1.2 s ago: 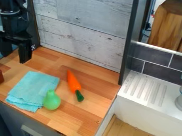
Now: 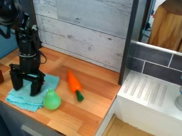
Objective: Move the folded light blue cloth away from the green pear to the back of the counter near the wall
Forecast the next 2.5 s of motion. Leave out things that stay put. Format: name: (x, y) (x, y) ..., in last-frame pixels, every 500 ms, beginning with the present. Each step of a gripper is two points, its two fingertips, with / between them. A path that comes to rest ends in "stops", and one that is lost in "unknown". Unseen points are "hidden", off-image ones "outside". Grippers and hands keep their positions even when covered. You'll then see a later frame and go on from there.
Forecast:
folded light blue cloth: (32, 91) (38, 80) (44, 68) (42, 65) (40, 64) (40, 64)
black robot gripper: (17, 90)/(33, 96) (23, 80)/(39, 85) (30, 68)/(45, 73) (25, 60)/(41, 64) (16, 51)/(32, 55) (2, 54)/(18, 60)

